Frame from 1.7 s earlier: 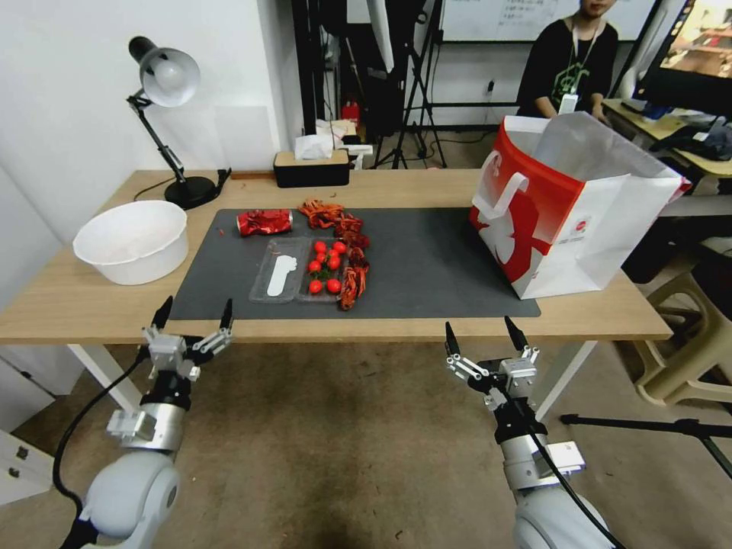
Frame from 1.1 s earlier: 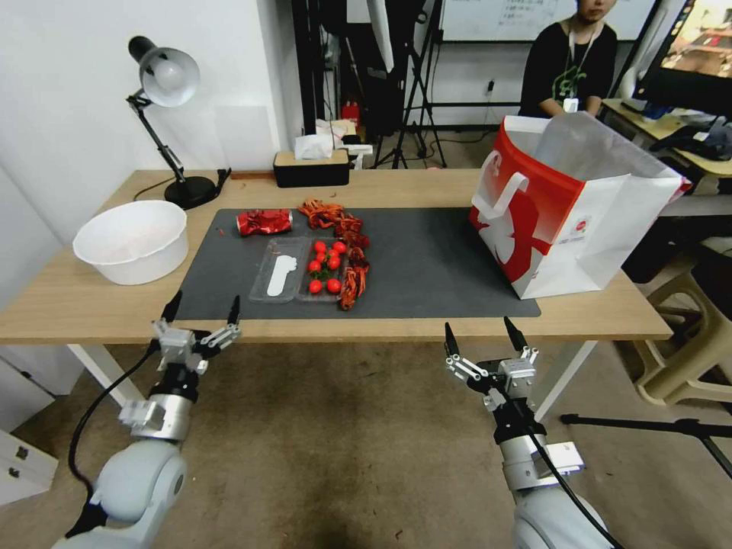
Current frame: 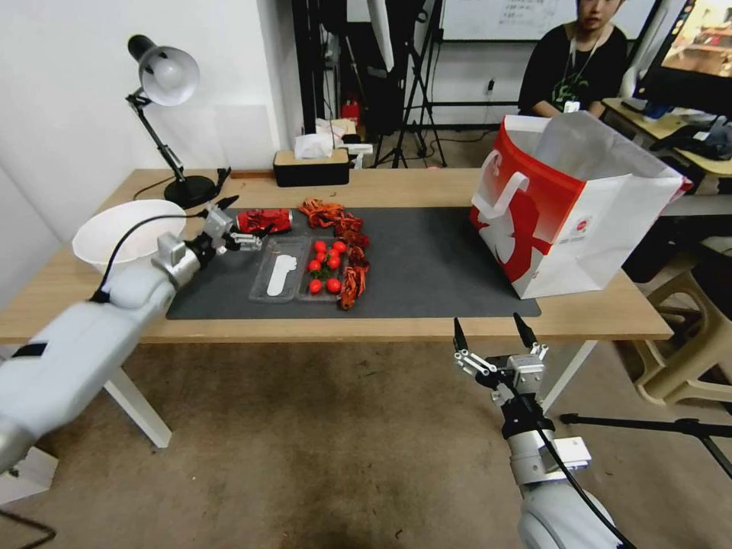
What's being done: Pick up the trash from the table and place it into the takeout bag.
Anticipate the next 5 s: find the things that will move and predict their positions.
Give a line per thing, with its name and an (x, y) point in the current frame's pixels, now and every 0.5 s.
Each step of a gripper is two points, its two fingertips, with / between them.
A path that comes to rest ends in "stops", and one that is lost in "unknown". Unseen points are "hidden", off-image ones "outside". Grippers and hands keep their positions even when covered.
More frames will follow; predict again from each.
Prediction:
crushed red soda can: (264, 222) (264, 222) (264, 222) (264, 222) (264, 222) (266, 222) (272, 214) (304, 168) (382, 124) (477, 95) (581, 78)
robot's left gripper: (234, 200)/(270, 226) (258, 195)/(282, 225) (254, 195)/(275, 225) (244, 202)/(262, 232) (241, 206)/(258, 233) (245, 215)/(255, 231) (249, 215)/(257, 229) (286, 162)/(297, 175) (361, 126)/(374, 138) (453, 102)/(468, 116) (551, 81)/(570, 95)

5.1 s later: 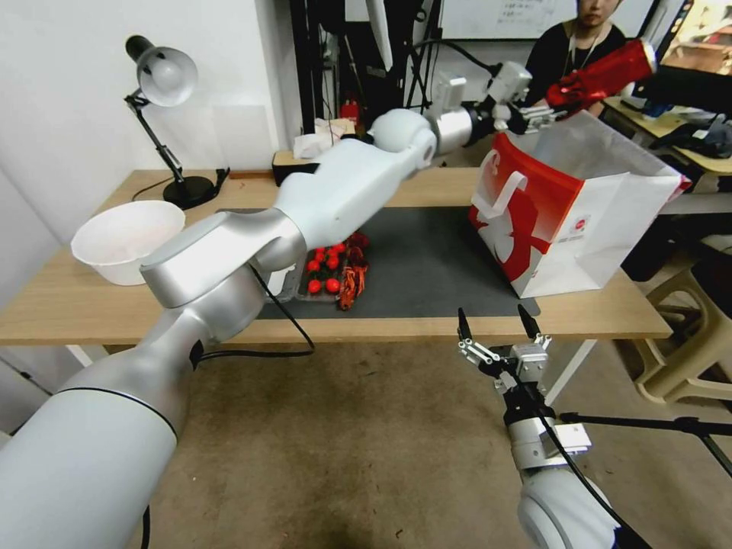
crushed red soda can: (602, 75) (603, 108) hidden hidden hidden hidden hidden hidden hidden hidden hidden
robot's left gripper: (561, 87)/(581, 101) (563, 119)/(581, 135) (551, 116)/(585, 146) (495, 52)/(543, 65) (346, 94)/(383, 108) (246, 156)/(287, 172) (210, 209)/(259, 225) (181, 250)/(234, 261) (177, 292)/(230, 301) (175, 305)/(228, 315) (174, 307)/(228, 316)
robot's right gripper: (520, 305)/(462, 308) (521, 302)/(463, 306) (521, 304)/(463, 307) (521, 302)/(463, 306) (520, 304)/(462, 308) (518, 304)/(460, 308) (513, 309)/(456, 313) (515, 313)/(457, 317) (514, 318)/(456, 322) (517, 324)/(458, 326) (518, 326)/(459, 328)

